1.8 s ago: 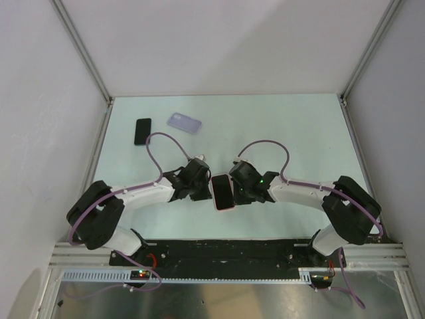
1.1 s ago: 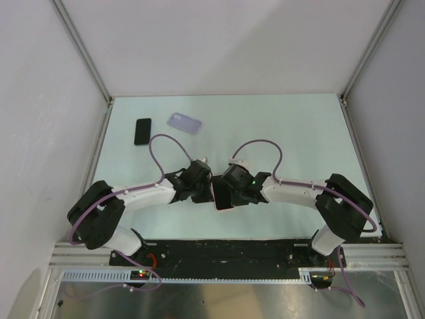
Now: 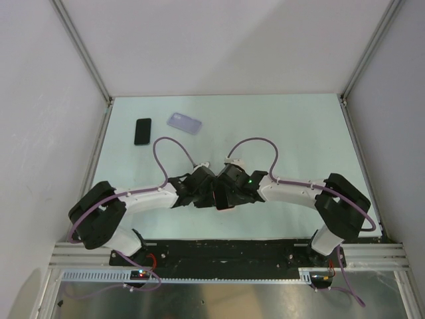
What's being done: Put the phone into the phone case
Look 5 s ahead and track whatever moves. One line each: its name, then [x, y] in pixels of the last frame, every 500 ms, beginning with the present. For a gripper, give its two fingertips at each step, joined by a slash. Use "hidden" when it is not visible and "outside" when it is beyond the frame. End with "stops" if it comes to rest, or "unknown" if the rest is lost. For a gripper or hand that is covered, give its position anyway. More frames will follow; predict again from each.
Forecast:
phone in pink case: [223, 192] [224, 192] [223, 192] [223, 192] [223, 192] [222, 190] [221, 182] [221, 182] [221, 182] [223, 180] [247, 159]
robot's left gripper: [214, 204]/[215, 204] [215, 205]/[216, 205] [215, 205]/[216, 205] [213, 198]/[214, 198] [213, 195]/[214, 195] [212, 188]/[213, 187] [211, 179]/[212, 179] [195, 159]/[208, 156] [184, 167]/[200, 162] [176, 168]/[192, 161] [172, 170]/[188, 163]
robot's right gripper: [230, 202]/[235, 201] [232, 194]/[237, 194] [238, 197]/[243, 197] [232, 201]/[237, 200] [232, 201]/[235, 201] [229, 192]/[233, 192] [227, 182]/[231, 182] [217, 181]/[236, 179] [212, 186]/[232, 181] [212, 186]/[230, 182] [239, 163]/[255, 162]

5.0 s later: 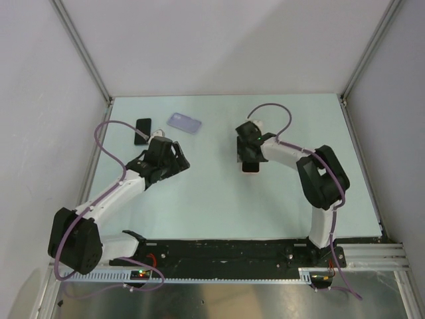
lavender phone case: [185, 123] [185, 123] [185, 123] [185, 123] [185, 123] [185, 123] [184, 124] [186, 131] [194, 152] [203, 173] [208, 178]
robot's left gripper: [172, 171]/[188, 164] [174, 171]/[190, 163] [175, 156]/[189, 144] [174, 129]/[181, 121] [174, 122]/[181, 117] [173, 129]/[179, 125] [175, 129]/[177, 127] [177, 131]/[177, 131] [182, 151]/[182, 151] [192, 173]/[192, 173] [199, 176]/[199, 175]
robot's right gripper: [243, 160]/[259, 160] [249, 158]/[265, 157] [247, 155]/[268, 155] [239, 157]/[261, 157] [241, 157]/[262, 157] [241, 159]/[262, 159] [242, 157]/[262, 158] [242, 157]/[262, 158] [244, 157]/[264, 158] stops

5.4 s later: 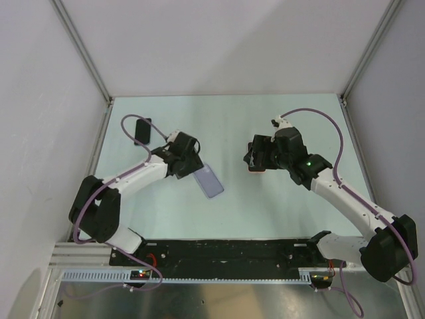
black phone: [143, 132] [143, 132] [143, 132] [143, 132] [142, 132] [141, 131] [143, 139] [154, 160] [174, 177] [192, 179] [201, 179]
robot's left gripper: [188, 172]/[200, 166] [134, 133]/[151, 126] [129, 143]/[148, 138] [132, 140]/[150, 135] [133, 140]/[150, 136] [133, 140]/[149, 137] [137, 146]/[151, 142] [153, 172]/[166, 164] [173, 190]/[185, 179] [194, 190]/[206, 179] [202, 188]/[214, 178]
robot's right gripper: [245, 158]/[265, 159] [245, 158]/[265, 160] [245, 158]/[265, 160] [245, 159]/[264, 160] [244, 159]/[264, 161] [244, 158]/[264, 160] [244, 158]/[264, 160] [244, 159]/[263, 160] [243, 159]/[262, 161] [239, 163]/[258, 165] [232, 177]/[249, 178]

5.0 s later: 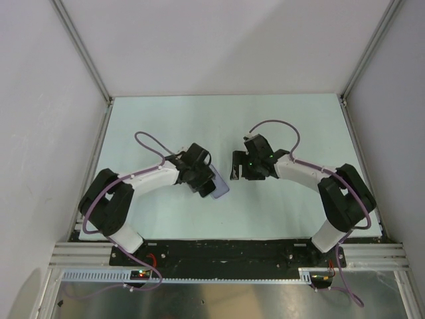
black phone: [202, 179] [202, 179] [202, 179] [202, 179] [202, 179] [202, 179] [201, 178] [211, 162] [218, 173] [217, 177] [215, 178]
robot's left gripper: [203, 187]/[214, 179] [203, 184]/[215, 176] [183, 177]/[191, 171] [188, 184]/[190, 182] [191, 184]/[193, 182] [193, 183]/[195, 181] [188, 184]/[192, 181] [184, 181]/[188, 178] [192, 178]/[195, 176] [198, 177]/[200, 176] [200, 176]/[202, 175]
robot's right gripper: [232, 177]/[248, 178] [228, 176]/[244, 177] [216, 177]/[232, 174] [205, 181]/[219, 177] [202, 183]/[211, 182] [202, 182]/[206, 182] [203, 180]/[203, 180] [213, 164]/[213, 164] [220, 176]/[221, 176] [219, 182]/[219, 182] [217, 182]/[217, 182]

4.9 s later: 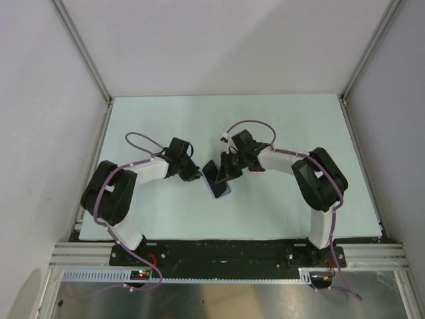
robot's left gripper: [200, 176]/[202, 175] [201, 176]/[202, 174] [201, 175]/[203, 174] [201, 175]/[202, 173] [204, 181]/[205, 180] [205, 181]/[206, 180] [206, 180]/[207, 179] [206, 180]/[208, 179] [204, 181]/[207, 179] [208, 184]/[209, 184] [206, 191]/[206, 191]
robot's right gripper: [217, 181]/[218, 181] [217, 182]/[217, 182] [219, 181]/[226, 181] [227, 176]/[233, 176] [225, 177]/[228, 177] [226, 177]/[226, 177] [225, 178]/[225, 178] [225, 178]/[225, 178] [224, 178]/[230, 177] [232, 185]/[236, 184] [229, 186]/[232, 185]

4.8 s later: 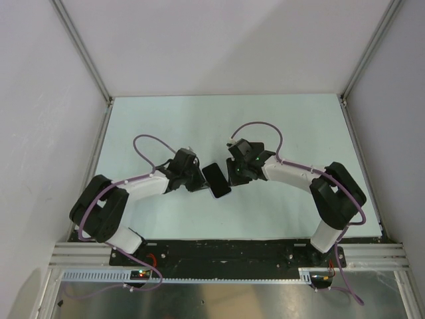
robot's left gripper: [209, 186]/[209, 186] [206, 192]/[206, 192] [208, 191]/[208, 191] [209, 190]/[209, 190] [209, 190]/[209, 190] [200, 181]/[200, 181] [198, 173]/[198, 173] [199, 173]/[199, 173] [204, 173]/[204, 173] [209, 173]/[209, 173] [209, 174]/[209, 174]
robot's right gripper: [229, 185]/[233, 184] [229, 187]/[231, 187] [230, 187]/[230, 187] [230, 188]/[230, 188] [230, 189]/[230, 189] [227, 175]/[230, 174] [229, 169]/[230, 169] [228, 188]/[229, 188] [236, 182]/[236, 182] [228, 170]/[229, 170] [227, 172]/[228, 172]

